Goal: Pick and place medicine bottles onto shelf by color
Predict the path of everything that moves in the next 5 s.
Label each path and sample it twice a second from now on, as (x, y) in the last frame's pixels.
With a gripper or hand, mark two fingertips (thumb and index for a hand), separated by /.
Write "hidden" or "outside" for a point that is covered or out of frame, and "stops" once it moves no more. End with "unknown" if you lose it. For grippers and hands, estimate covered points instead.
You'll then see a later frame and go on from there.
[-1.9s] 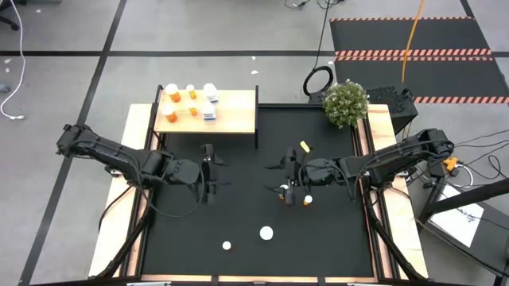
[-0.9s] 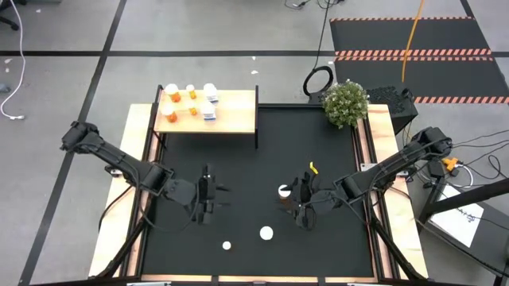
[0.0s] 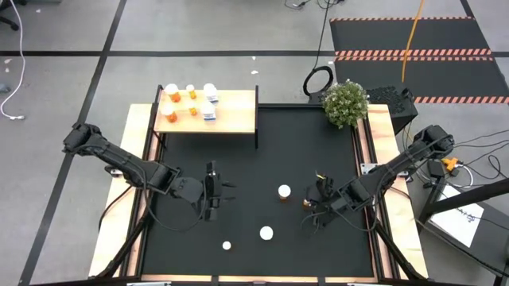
small orange pill bottle: (307, 201) (307, 201) (307, 201) (307, 201) (298, 203) (287, 198) (276, 181) (269, 168) (264, 160) stops
left gripper: (237, 186)/(235, 198) (237, 186)/(235, 198) (237, 186)/(235, 198) (237, 186)/(235, 198) (238, 186)/(237, 198) (239, 185)/(238, 197) (239, 178)/(240, 194) (240, 166)/(246, 183) (244, 156)/(255, 172) (252, 156)/(265, 171) (256, 160)/(263, 170)
right gripper: (305, 195)/(303, 210) (305, 195)/(305, 209) (306, 196)/(306, 207) (306, 197)/(306, 205) (299, 198)/(299, 206) (289, 193)/(289, 201) (278, 177)/(279, 185) (272, 163)/(272, 171) (270, 156)/(268, 164) stops

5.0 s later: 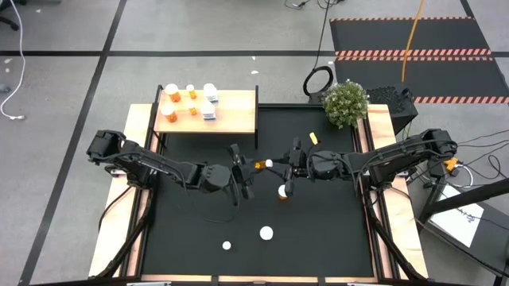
small orange pill bottle: (263, 164) (263, 167) (263, 170) (267, 176) (271, 181) (271, 180) (271, 180) (271, 180) (270, 184) (270, 175) (270, 172)
left gripper: (256, 160)/(263, 170) (258, 164)/(263, 173) (260, 168)/(263, 177) (264, 173)/(266, 183) (268, 177)/(269, 188) (269, 177)/(270, 188) (269, 177)/(269, 188) (269, 177)/(269, 188) (268, 174)/(266, 191) (249, 166)/(251, 185) (262, 165)/(263, 184)
right gripper: (269, 160)/(267, 168) (269, 161)/(267, 174) (269, 162)/(267, 181) (268, 168)/(270, 187) (269, 174)/(273, 189) (272, 176)/(274, 186) (272, 176)/(274, 186) (272, 176)/(274, 186) (271, 178)/(273, 188) (270, 170)/(269, 180) (270, 168)/(269, 177)

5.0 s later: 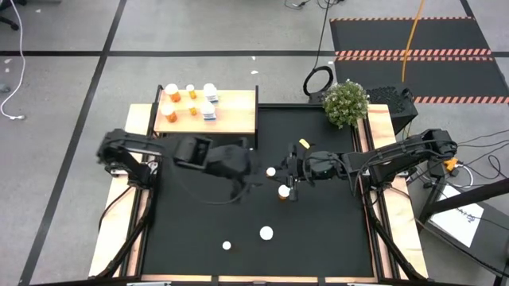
left gripper: (262, 165)/(263, 184) (269, 166)/(268, 186) (268, 163)/(267, 181) (268, 162)/(266, 179) (269, 165)/(266, 180) (270, 167)/(267, 182) stops

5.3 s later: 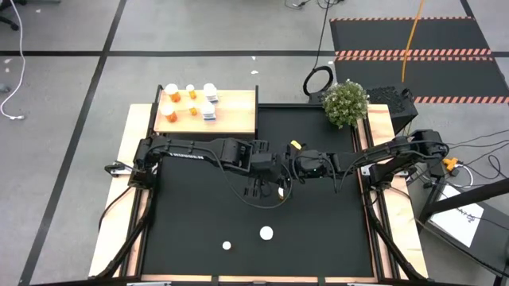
small orange pill bottle: hidden hidden hidden hidden (224, 70) (226, 79) (228, 87) hidden hidden (227, 95) hidden
left gripper: (271, 170)/(269, 180) (259, 159)/(257, 169) (247, 136)/(246, 145) (235, 105)/(237, 114) (223, 75)/(228, 82) (224, 76)/(229, 84) (226, 85)/(231, 92) (227, 88)/(232, 95) (226, 89)/(230, 96) stops
right gripper: (268, 166)/(269, 182) (276, 161)/(277, 178) (281, 155)/(281, 173) (284, 149)/(283, 167) (287, 143)/(284, 161) (287, 142)/(283, 160) (287, 140)/(283, 158) stops
human hand: outside outside outside outside (176, 274)/(182, 280) (183, 270)/(189, 277) (191, 265)/(197, 272) (193, 260)/(201, 268) (191, 259)/(200, 266) (189, 259)/(198, 266) (192, 253)/(200, 262)

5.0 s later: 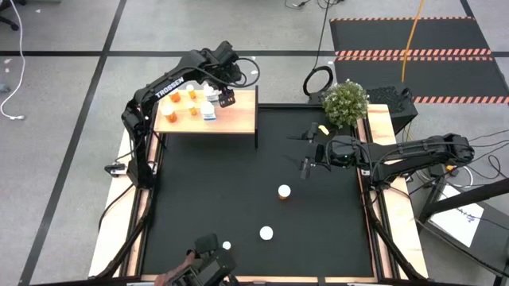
left gripper: (224, 87)/(231, 99) (222, 88)/(229, 102) (214, 131)/(220, 146) (218, 174)/(222, 188) (225, 200)/(225, 216) (225, 218)/(222, 233) (229, 231)/(222, 246) (234, 237)/(224, 251) (232, 239)/(222, 252) stops
right gripper: (286, 137)/(283, 156) (286, 137)/(283, 156) (286, 138)/(283, 157) (284, 150)/(283, 167) (279, 167)/(282, 181) (275, 170)/(278, 184) stops

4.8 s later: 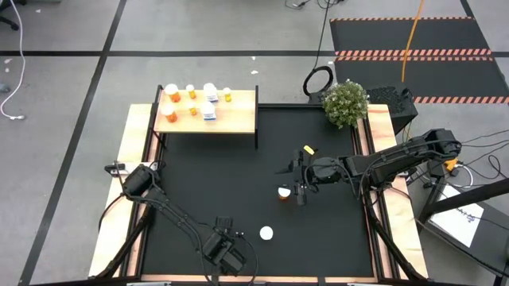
left gripper: (230, 242)/(224, 249) (230, 242)/(224, 249) (230, 242)/(224, 249) (234, 234)/(227, 240) (233, 186)/(230, 193) (233, 138)/(233, 146) (231, 109)/(233, 117) (228, 109)/(231, 117) stops

